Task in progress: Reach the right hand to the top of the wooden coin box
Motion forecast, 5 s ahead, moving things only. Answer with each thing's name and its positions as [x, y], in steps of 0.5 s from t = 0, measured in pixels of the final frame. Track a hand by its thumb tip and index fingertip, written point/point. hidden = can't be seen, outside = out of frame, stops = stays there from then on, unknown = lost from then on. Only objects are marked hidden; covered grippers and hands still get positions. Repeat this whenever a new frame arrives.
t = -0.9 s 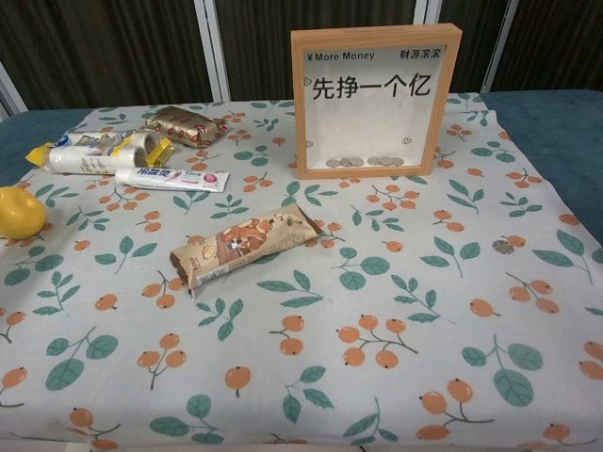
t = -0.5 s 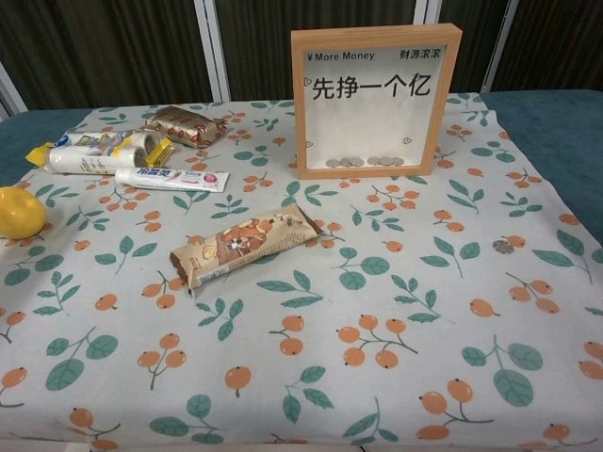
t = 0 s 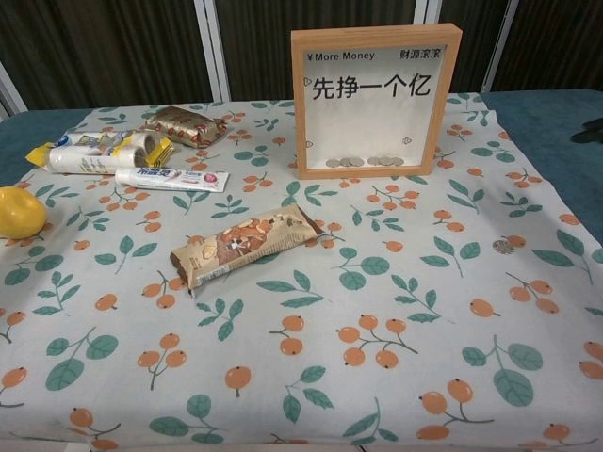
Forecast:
right robot hand: [601, 202]/[572, 138] [537, 244]/[504, 190] [517, 250]/[506, 229] [513, 256]/[500, 236] [510, 256]/[497, 244] [505, 251]/[499, 248] [501, 249]/[495, 243] [499, 248]/[494, 239] [499, 247]/[497, 237] [500, 244]/[501, 238] [499, 240]/[503, 235]

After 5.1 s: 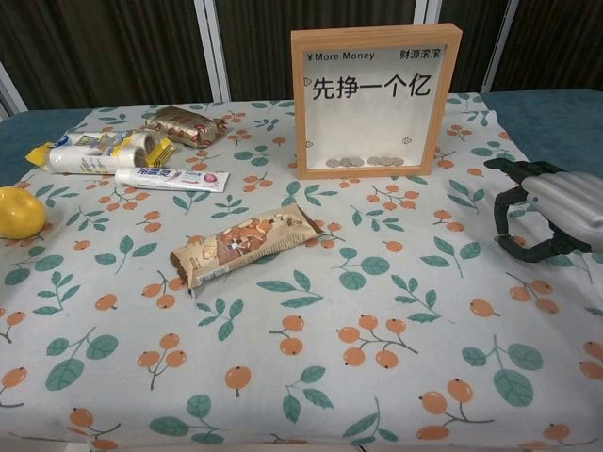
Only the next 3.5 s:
silver coin: [503, 236] [505, 182] hidden hidden [380, 5] [383, 21] [355, 153] [358, 162]
right robot hand: [498, 239]/[503, 234] [502, 184]/[506, 179] outside outside [377, 2]/[381, 0] [380, 19]/[385, 13] [382, 23]/[388, 9] outside

